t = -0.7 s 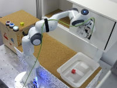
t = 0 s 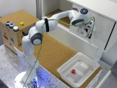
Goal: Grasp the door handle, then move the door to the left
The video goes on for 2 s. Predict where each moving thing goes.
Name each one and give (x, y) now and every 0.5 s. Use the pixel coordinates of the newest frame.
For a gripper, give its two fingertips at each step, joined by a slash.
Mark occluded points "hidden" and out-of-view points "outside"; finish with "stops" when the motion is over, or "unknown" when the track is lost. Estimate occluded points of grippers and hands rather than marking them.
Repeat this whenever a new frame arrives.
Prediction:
white sliding cabinet door: (90, 27) (90, 26) (89, 26) (88, 26) (85, 24)
gripper: (91, 31)/(84, 28) (89, 30)/(85, 29) (88, 30)/(86, 29) (86, 29)/(84, 28) (82, 27)/(80, 26)

